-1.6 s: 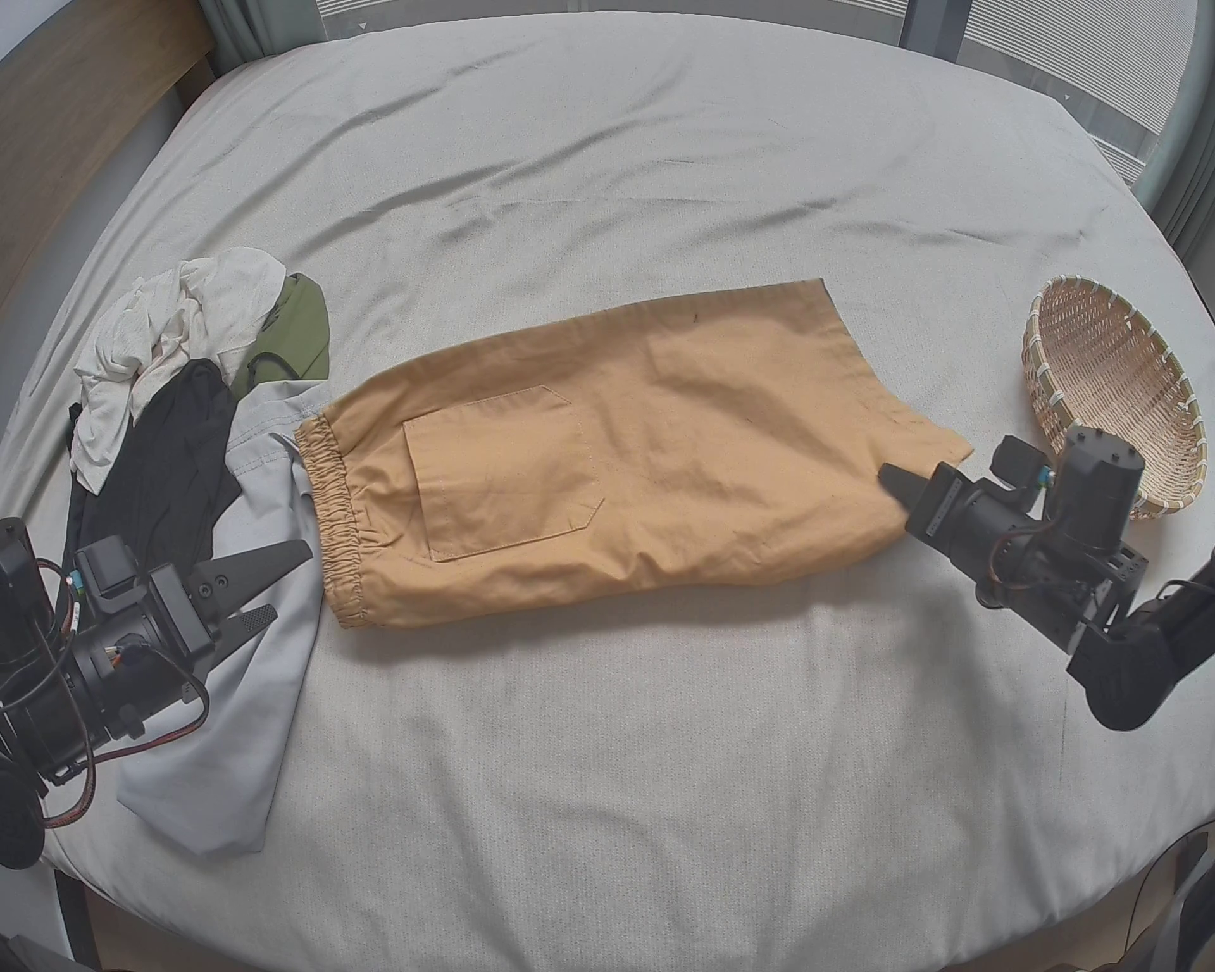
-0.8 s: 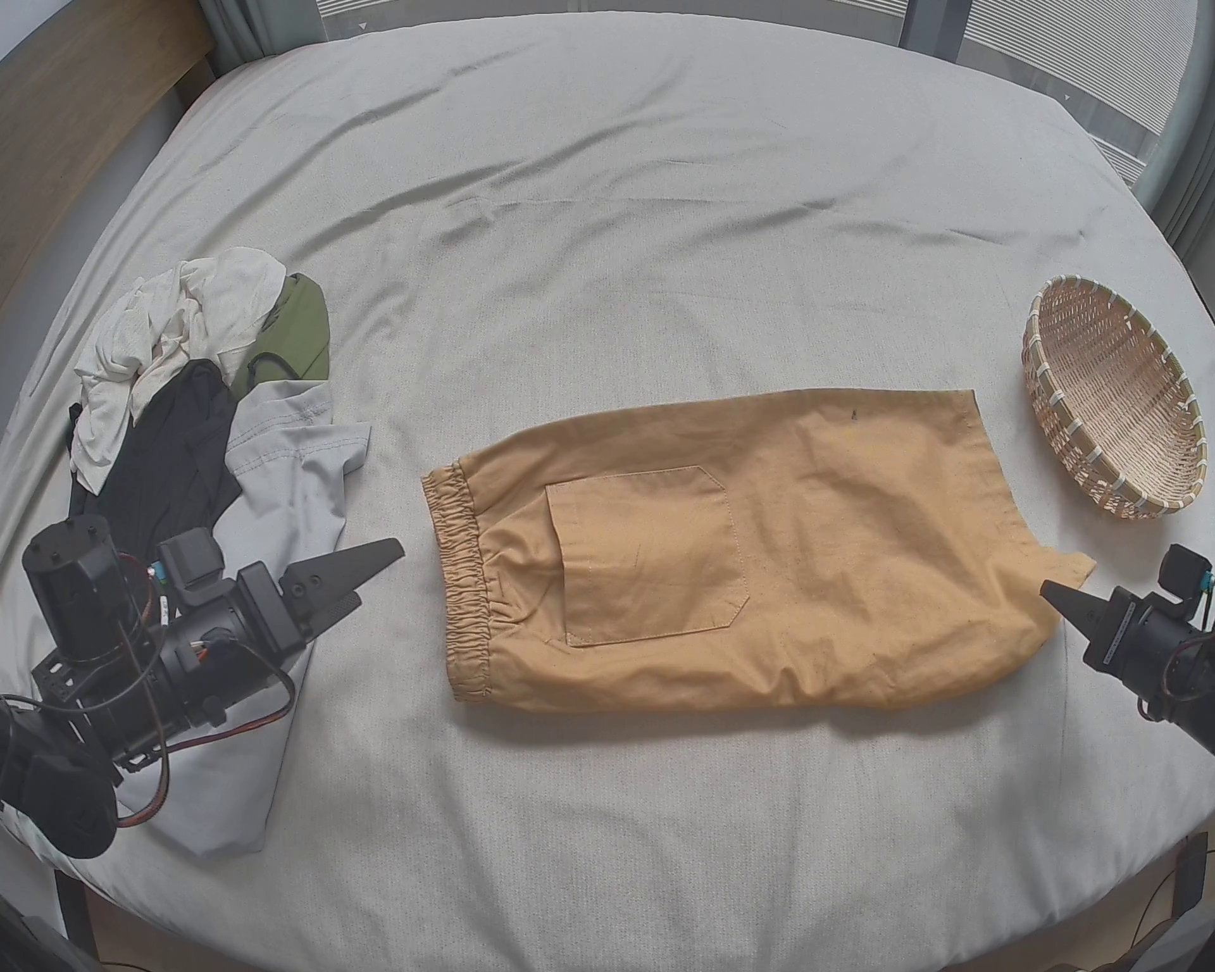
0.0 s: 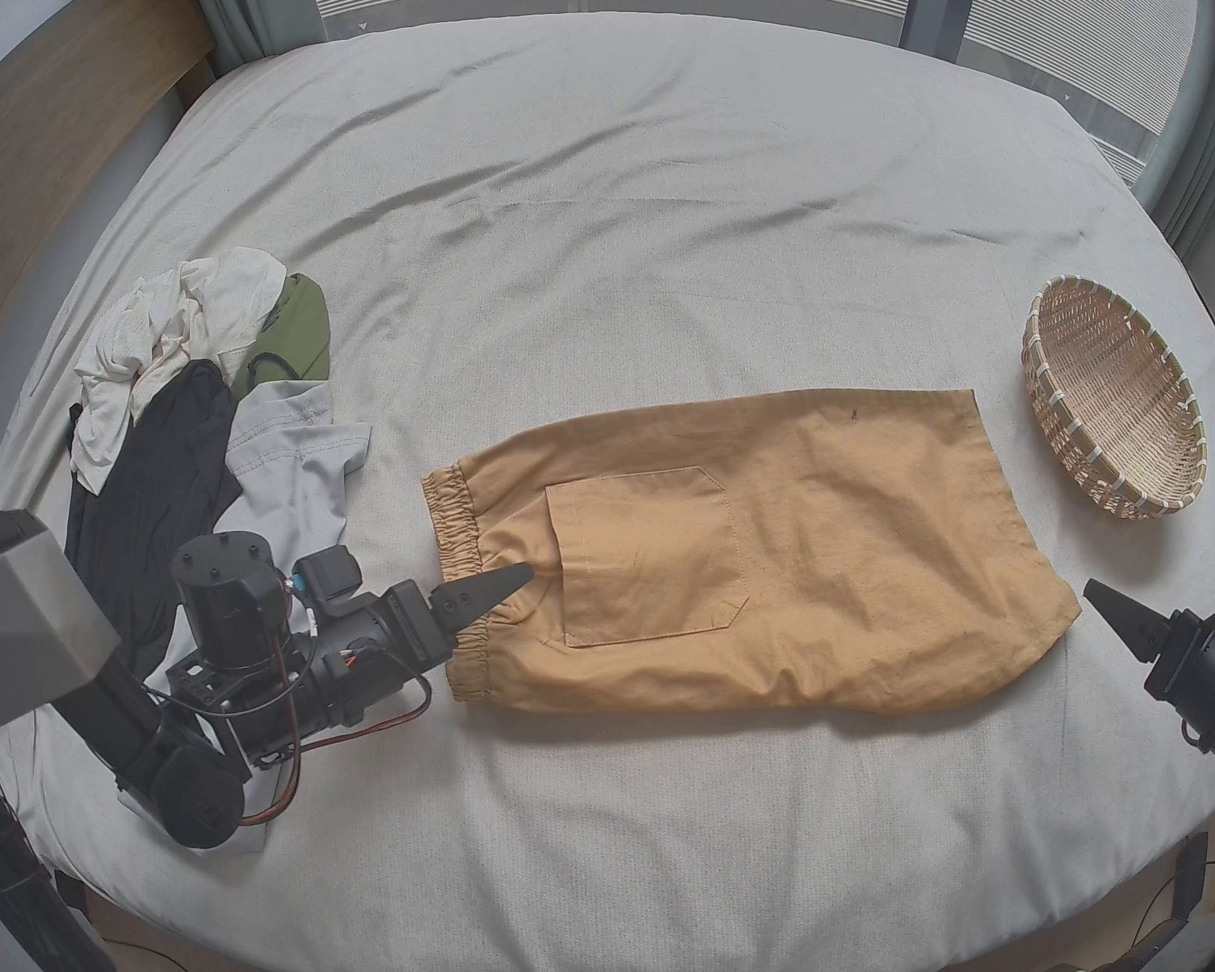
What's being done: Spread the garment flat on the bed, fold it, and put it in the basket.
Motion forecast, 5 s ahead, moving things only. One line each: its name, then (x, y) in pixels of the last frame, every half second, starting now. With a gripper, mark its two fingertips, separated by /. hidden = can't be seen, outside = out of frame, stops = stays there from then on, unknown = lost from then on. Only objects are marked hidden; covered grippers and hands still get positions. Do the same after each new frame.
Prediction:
tan shorts: (744, 556) (700, 583) (656, 609) (611, 636) (573, 647) (615, 643) (670, 637) (698, 642) (725, 647) (737, 649) (737, 649)
robot's left gripper: (472, 607)/(532, 569) (519, 602)/(528, 596) (464, 631)/(471, 625) (319, 671)/(325, 664) (274, 649)/(281, 643) (382, 630)/(391, 626) (571, 559)/(586, 556) (747, 550)/(765, 548) (772, 596)/(892, 576) (738, 605)/(874, 583) (558, 645)/(672, 629)
robot's right gripper: (1098, 577)/(1139, 599) (1106, 589)/(1145, 609) (1102, 600)/(1141, 619) (1095, 585)/(1135, 606) (1091, 582)/(1132, 604) (1089, 587)/(1131, 609) (1082, 587)/(1124, 608) (1075, 589)/(1117, 612) (1074, 592)/(1116, 614) (1053, 633)/(1097, 647) (1004, 671)/(1041, 688)

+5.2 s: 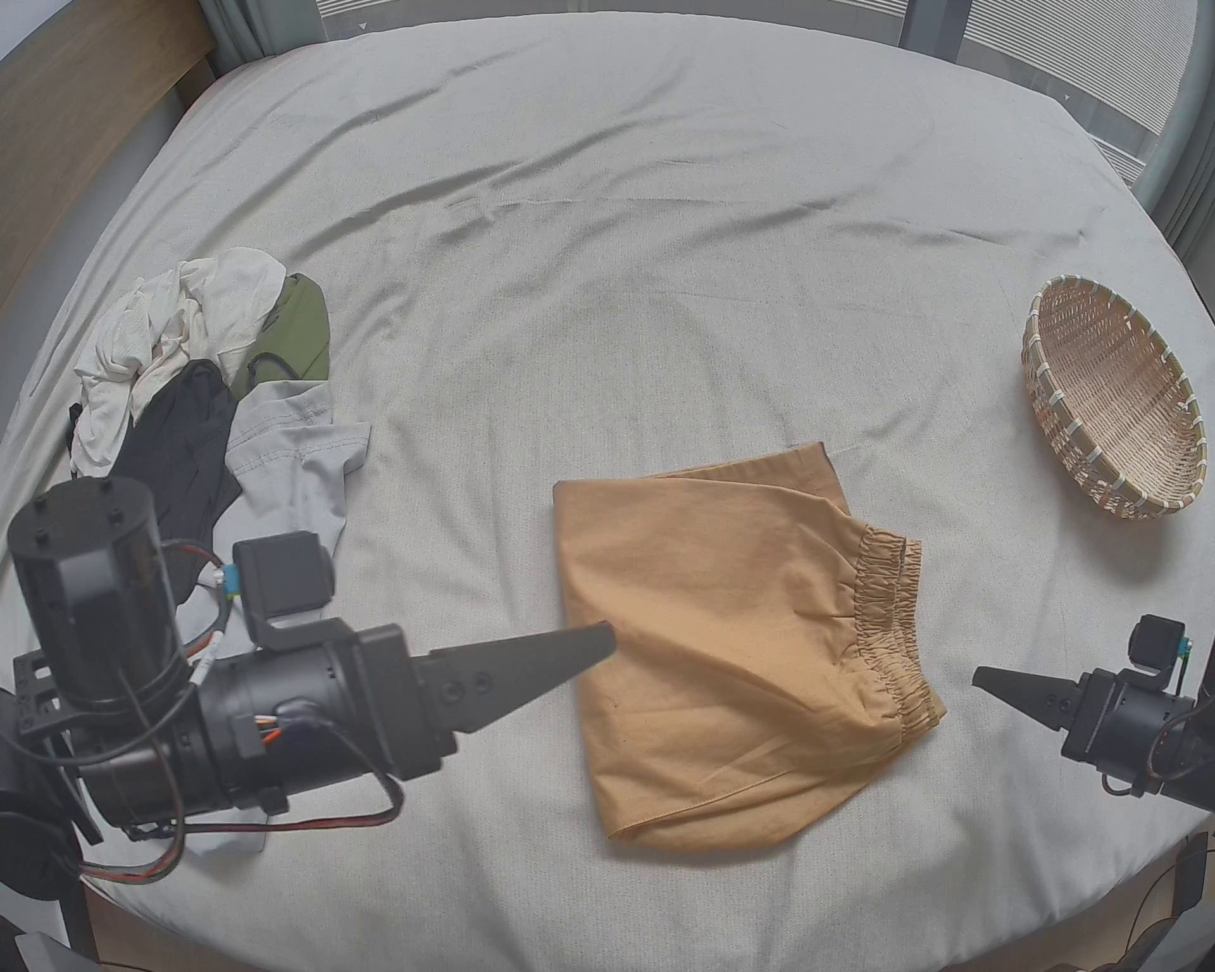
tan shorts: (737, 649) (737, 649) (737, 649) (736, 649) (735, 647) (800, 559) (865, 471) (937, 401) (1020, 361) (1102, 320) (1135, 329)
robot's left gripper: (499, 652)/(598, 639) (404, 665)/(474, 658) (378, 694)/(439, 699) (372, 718)/(430, 731) (357, 714)/(405, 721) (320, 716)/(355, 720) (310, 717)/(342, 723) (309, 723)/(342, 732) (310, 730)/(343, 741) (310, 735)/(344, 746) (306, 737)/(336, 752)
robot's right gripper: (980, 665)/(1020, 684) (909, 675)/(959, 691) (838, 687)/(893, 694) (809, 668)/(862, 674) (826, 647)/(870, 662) (863, 620)/(874, 625) (934, 441)/(940, 453) (1053, 164)/(1058, 188) (1144, 134)/(1154, 154) (1178, 198)/(1189, 215) (1179, 281)/outside

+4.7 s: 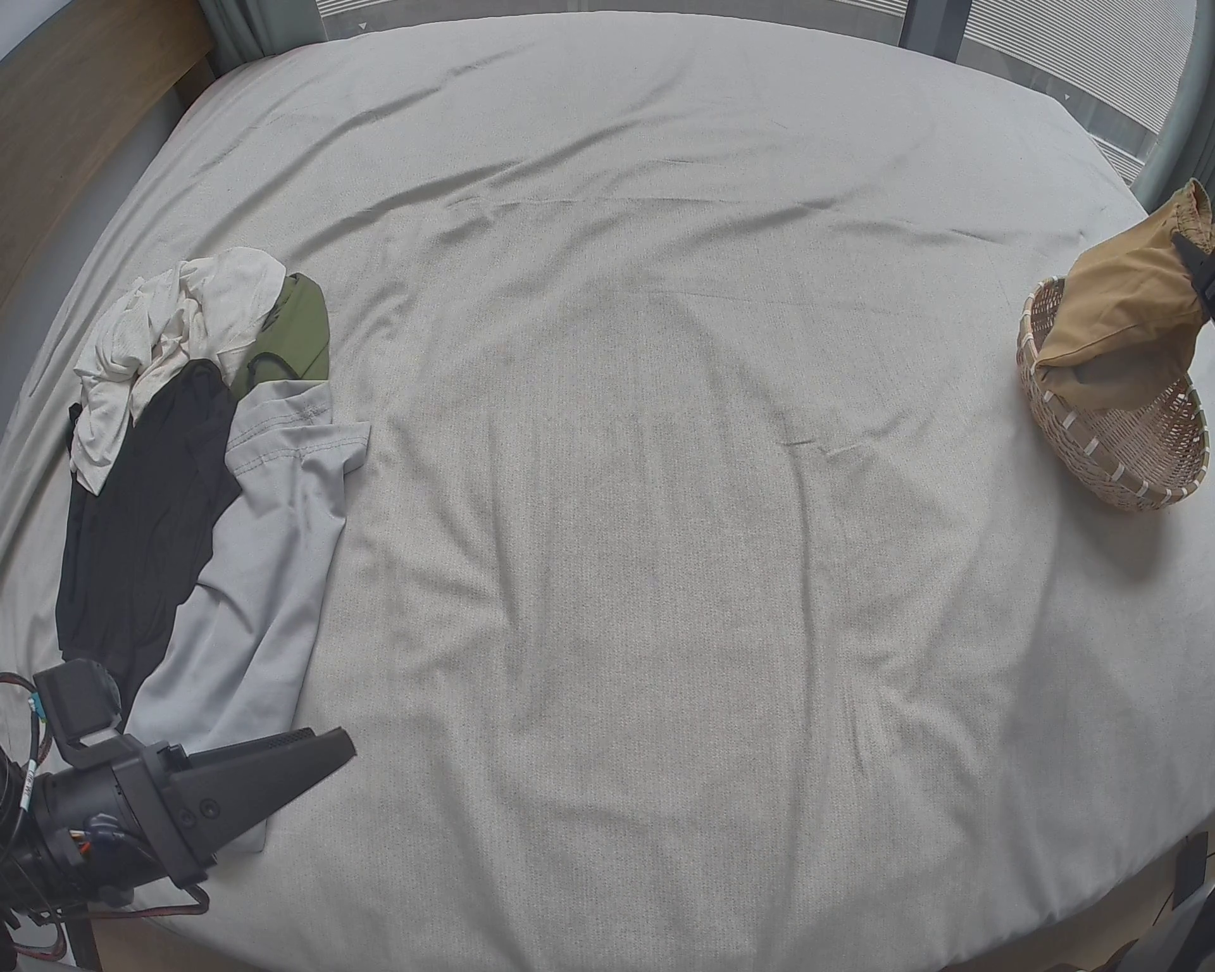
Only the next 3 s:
tan shorts: (1135, 304) (1135, 346) (1135, 389) stops
robot's left gripper: (309, 734)/(343, 746) (304, 738)/(333, 754) (297, 751)/(319, 776) (245, 820)/(242, 887) (143, 840)/(206, 924) (47, 795)/(142, 859) (33, 802)/(116, 841)
robot's right gripper: (1178, 236)/(1193, 259) (1181, 309)/outside (1148, 385)/(1191, 411) (1168, 731)/(1204, 677) (1158, 795)/(1214, 754) (1152, 806)/(1214, 758) (1151, 805)/(1213, 766)

